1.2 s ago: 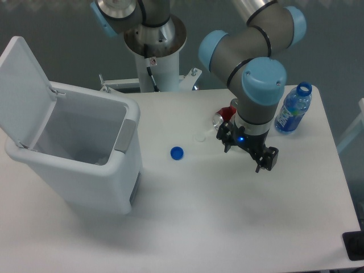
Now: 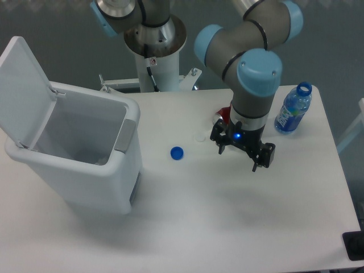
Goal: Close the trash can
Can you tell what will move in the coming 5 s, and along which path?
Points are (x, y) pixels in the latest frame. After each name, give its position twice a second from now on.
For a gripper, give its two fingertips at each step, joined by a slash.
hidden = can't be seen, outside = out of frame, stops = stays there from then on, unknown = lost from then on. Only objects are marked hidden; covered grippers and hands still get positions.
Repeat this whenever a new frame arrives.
white trash can lid: (23, 93) (23, 93) (23, 93) (23, 93) (23, 93) (23, 93) (23, 93) (26, 94) (38, 100) (49, 106) (57, 111)
gripper: (253, 165)/(222, 149) (208, 151)/(194, 146) (132, 106)/(128, 104) (32, 57)/(29, 55) outside outside outside (3, 54)/(2, 53) (37, 72)/(36, 71) (63, 80)/(62, 80) (77, 98)/(75, 97)

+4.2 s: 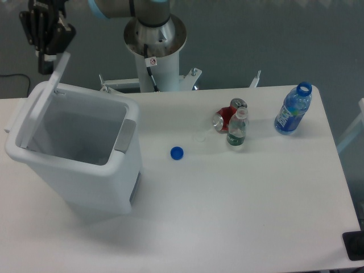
white trash can lid: (43, 102) (51, 107) (59, 113) (65, 117) (67, 120) (69, 122) (70, 124) stops
gripper: (45, 74)/(43, 73) (70, 90)/(69, 89) (80, 99)/(78, 98) (91, 111)/(90, 110) (101, 114)/(99, 113) (103, 119)/(102, 118) (106, 126)/(104, 125) (109, 131)/(107, 131) stops

